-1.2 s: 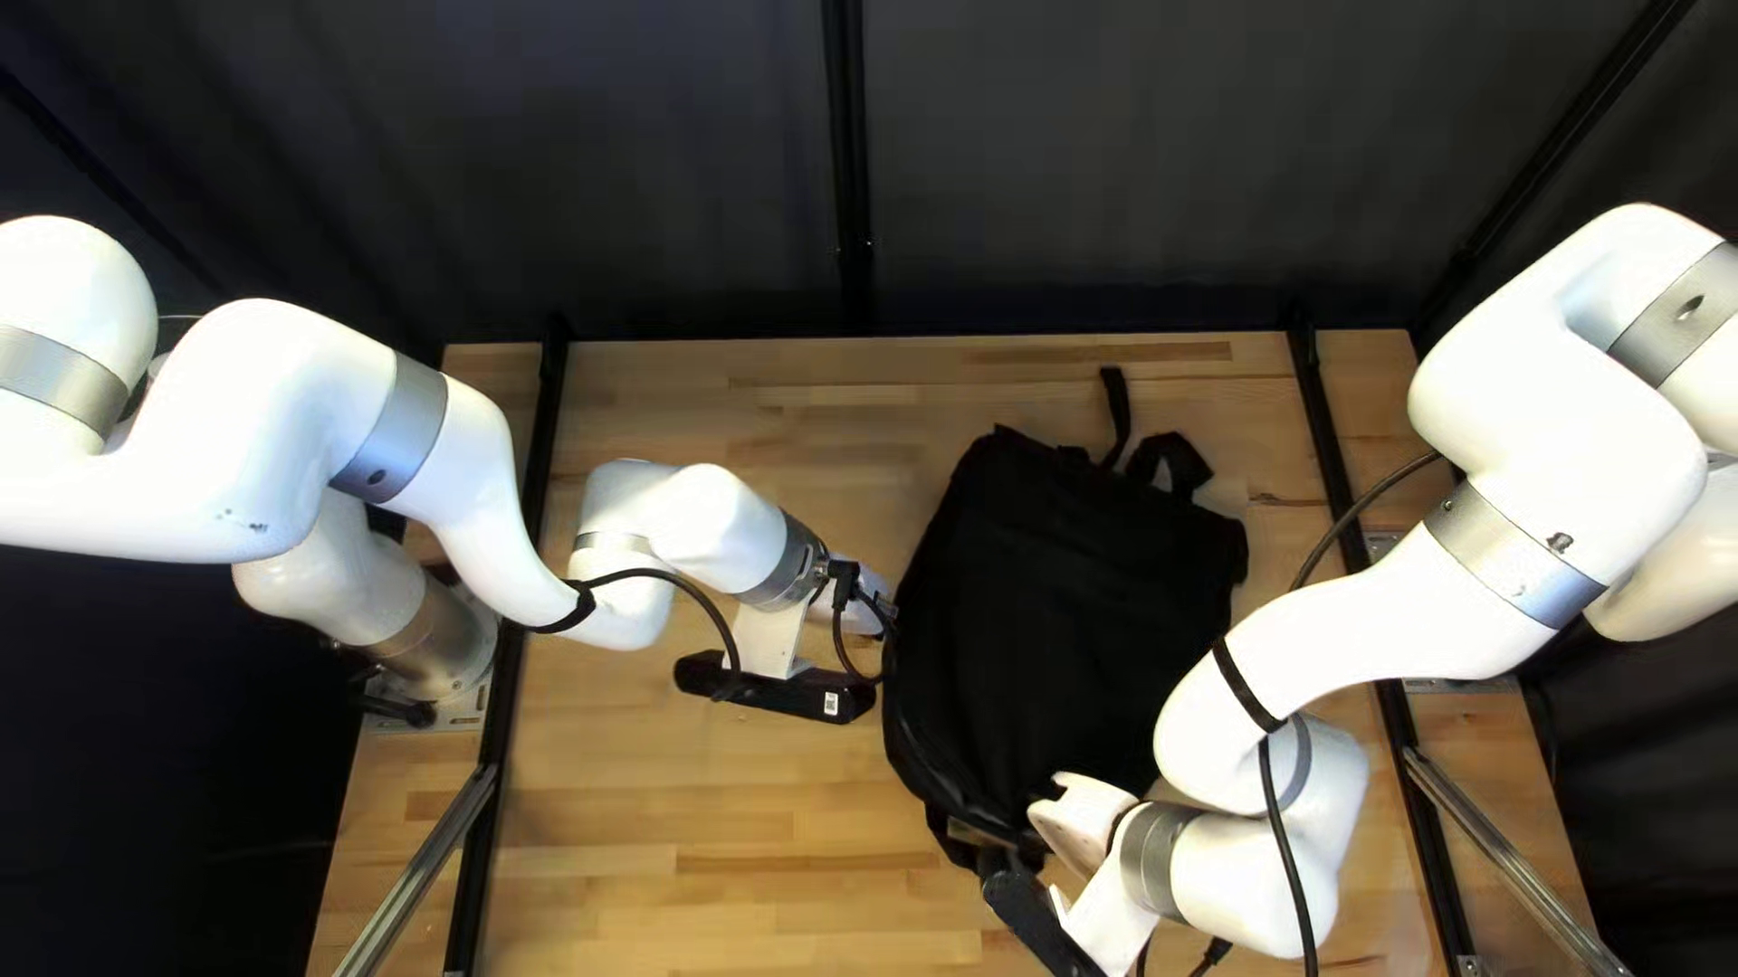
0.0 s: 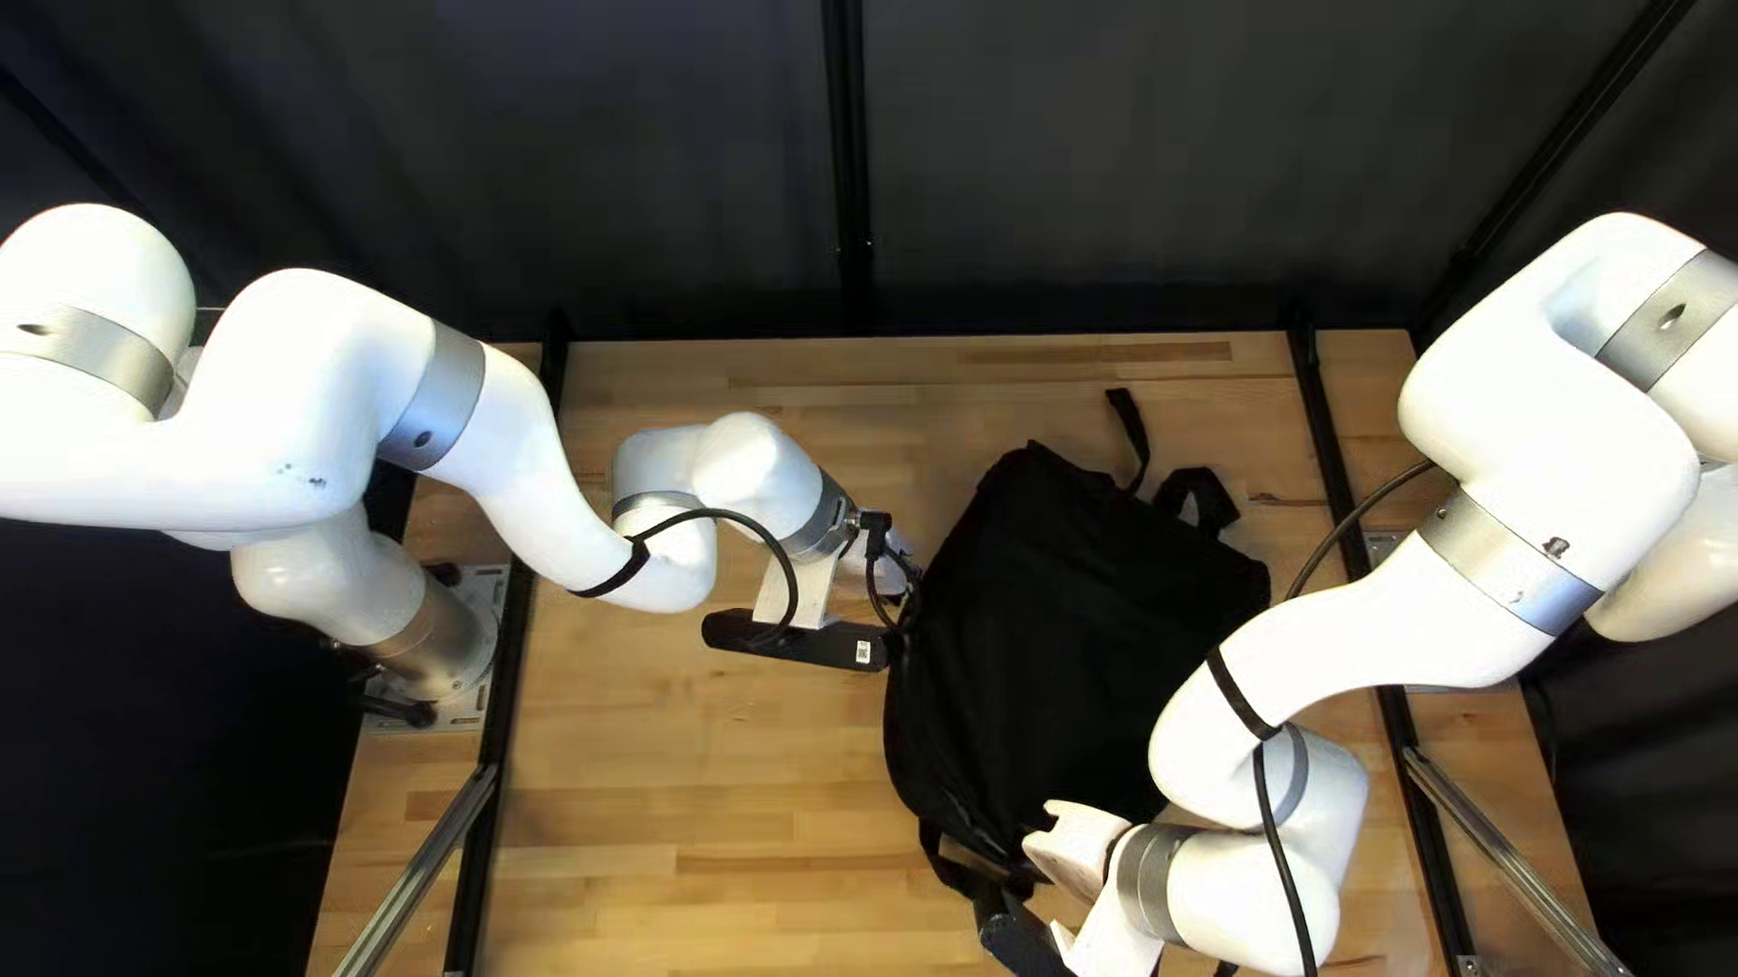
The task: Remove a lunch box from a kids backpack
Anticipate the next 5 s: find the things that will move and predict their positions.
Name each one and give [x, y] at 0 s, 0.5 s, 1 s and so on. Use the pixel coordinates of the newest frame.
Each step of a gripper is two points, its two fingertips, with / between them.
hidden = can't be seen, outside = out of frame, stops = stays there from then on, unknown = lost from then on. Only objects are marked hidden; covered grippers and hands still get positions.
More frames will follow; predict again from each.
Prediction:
black backpack: [1070, 657] [1067, 659] [1065, 649] [1065, 646] [1065, 643] [1065, 643] [1065, 643] [1064, 642] [1061, 635] [1057, 622] [1051, 613]
robot's left gripper: [889, 595]/[889, 595] [908, 593]/[826, 589] [852, 623]/[769, 617] [805, 679]/[721, 665] [804, 680]/[722, 667] [806, 683]/[724, 670] [807, 694]/[726, 680] [812, 700]/[731, 686] stops
robot's right gripper: [1025, 850]/[1025, 850] [1023, 844]/[1023, 844] [1061, 844]/[991, 782] [1090, 832]/[1021, 767] [1068, 796]/[1068, 796] [1057, 755]/[1057, 755] [1108, 787]/[1046, 715] [1114, 819]/[1077, 774] [1080, 793]/[1080, 793] [1082, 775]/[1020, 704] [1036, 719]/[1036, 719]

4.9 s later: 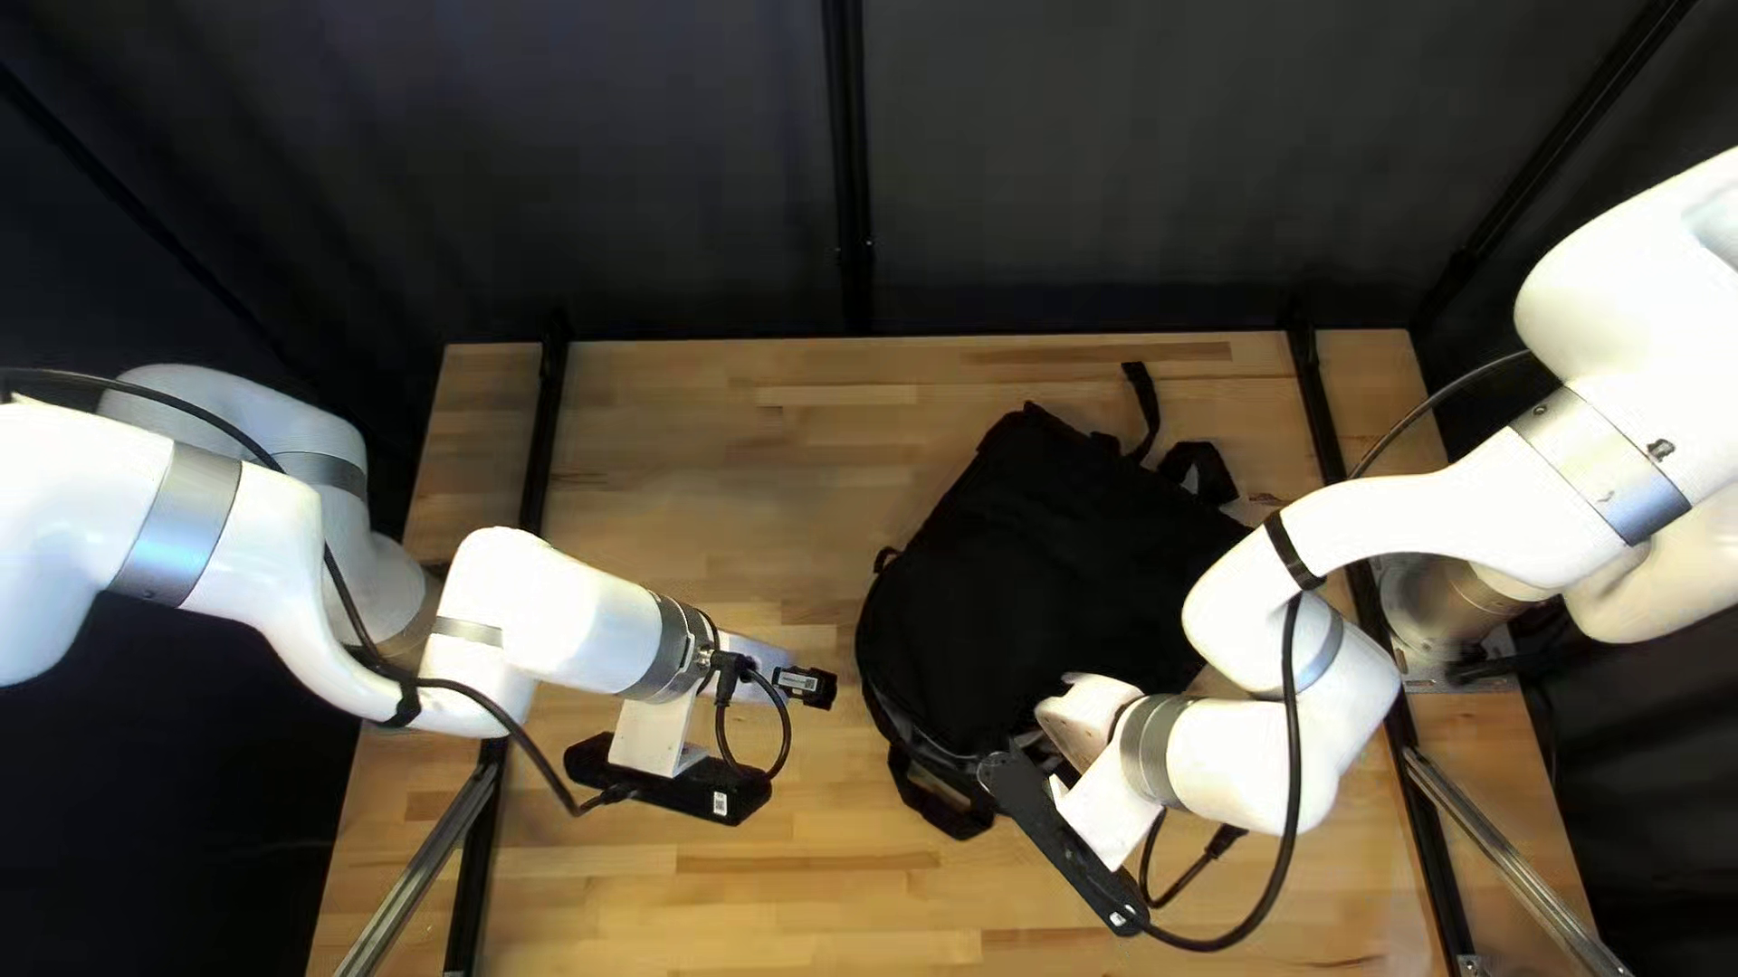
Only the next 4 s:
robot's left gripper: [820, 700]/[739, 685] [822, 704]/[742, 689] [806, 723]/[726, 709] [774, 776]/[694, 762] [774, 776]/[694, 762] [774, 776]/[694, 762] [774, 776]/[694, 762] [792, 758]/[708, 755] [862, 707]/[773, 736]
robot's right gripper: [1037, 724]/[1037, 724] [1041, 675]/[1041, 675] [1060, 573]/[1060, 573] [1061, 567]/[1061, 567] [1092, 532]/[1092, 532] [1119, 486]/[1119, 486] [1130, 494]/[1130, 494] stops

